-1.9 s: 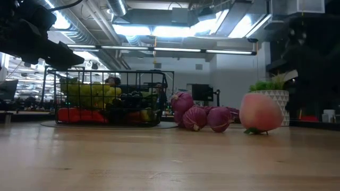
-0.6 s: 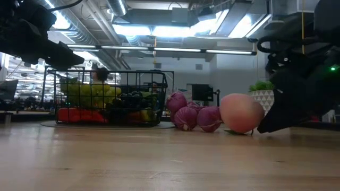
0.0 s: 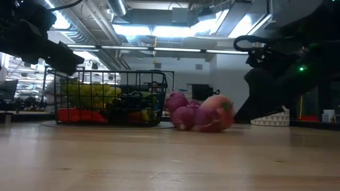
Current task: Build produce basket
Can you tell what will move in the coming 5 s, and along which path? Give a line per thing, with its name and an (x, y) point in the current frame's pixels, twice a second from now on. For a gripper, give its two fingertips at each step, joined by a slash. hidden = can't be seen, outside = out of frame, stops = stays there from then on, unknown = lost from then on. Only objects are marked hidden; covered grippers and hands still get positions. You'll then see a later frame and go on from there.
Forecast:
pink peach with leaf: (217, 113) (207, 114) (202, 111) (201, 112) (224, 114) (238, 115) (231, 115) (225, 114) stops
string of red onions: (194, 114) (195, 114) (191, 109) (182, 112) stops
black wire produce basket: (109, 99) (109, 99) (109, 99) (102, 99) stops
round grey mat: (109, 125) (109, 125) (109, 125) (103, 125) stops
robot's right gripper: (232, 125)/(239, 125) (227, 109)/(236, 109) (212, 114)/(222, 116) (202, 124)/(209, 127) (226, 135)/(232, 141) (253, 128)/(261, 129) (246, 126)/(253, 129) (246, 115)/(251, 122) (249, 119)/(254, 126) (246, 128)/(251, 135) (244, 128)/(249, 133)

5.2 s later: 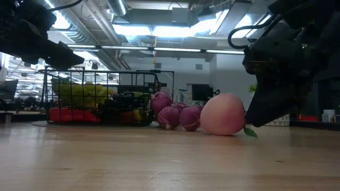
pink peach with leaf: (223, 114) (223, 114) (223, 114) (223, 114) (221, 114) (219, 114) (218, 114) (214, 114) (206, 112) (197, 105) (186, 91)
robot's right gripper: (244, 127)/(249, 133) (248, 132)/(253, 136) (248, 126)/(253, 131) (241, 117)/(246, 123) (239, 116)/(244, 122) (237, 126)/(242, 131) (236, 126)/(240, 130) (234, 135)/(236, 136) (223, 124)/(224, 124) (211, 104)/(211, 104) (189, 69)/(189, 69)

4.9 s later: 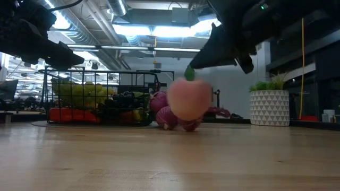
pink peach with leaf: (190, 99) (171, 62) (153, 25) (132, 6) (109, 14) (110, 20) (112, 59) (128, 82) (140, 101) stops
robot's right gripper: (190, 72)/(190, 72) (170, 40)/(170, 40) outside outside outside (116, 1)/(116, 1) (116, 0)/(121, 5) (116, 18)/(123, 25) (143, 20)/(149, 27) (180, 32)/(184, 36) (187, 33)/(191, 35)

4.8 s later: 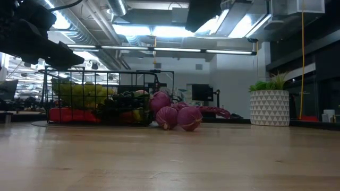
string of red onions: (180, 113) (180, 113) (180, 113) (180, 113) (180, 113) (180, 113) (181, 113) (186, 111) (187, 101) (176, 72) (154, 30)
robot's right gripper: (187, 34)/(190, 37) (202, 40)/(203, 41) (206, 49)/(207, 49) (202, 79)/(204, 81) (202, 108)/(204, 107) (208, 118)/(210, 117) (206, 118)/(207, 117) (216, 116)/(216, 116) (210, 99)/(210, 98) (197, 61)/(198, 61) (181, 14)/(182, 14)

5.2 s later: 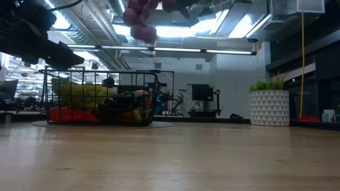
string of red onions: (144, 12) (135, 30) (126, 49) (119, 58) (113, 64) (111, 66) (111, 67) (110, 70) (107, 77) stops
robot's right gripper: (176, 11)/(176, 11) (161, 26)/(162, 26) (152, 34)/(153, 34) (144, 43)/(144, 43) (130, 67)/(131, 67) (137, 78)/(138, 78) (136, 79)/(139, 80) (129, 59)/(135, 62) (127, 57)/(134, 60) (119, 38)/(126, 44) (122, 34)/(127, 43)

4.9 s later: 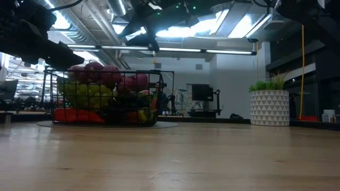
robot's left gripper: (82, 60)/(67, 53) (82, 60)/(67, 53) (82, 60)/(67, 53) (82, 60)/(67, 53) (82, 60)/(67, 53) (82, 60)/(67, 53) (82, 60)/(67, 53) (82, 60)/(67, 53) (82, 60)/(67, 53) (84, 55)/(69, 46) (87, 38)/(73, 23)
robot's right gripper: (120, 35)/(125, 44) (167, 46)/(169, 53) (240, 60)/(237, 67) (290, 74)/(287, 84) (266, 79)/(263, 88) (270, 63)/(261, 69) (280, 54)/(269, 60) (287, 44)/(275, 49) (286, 45)/(274, 52) stops

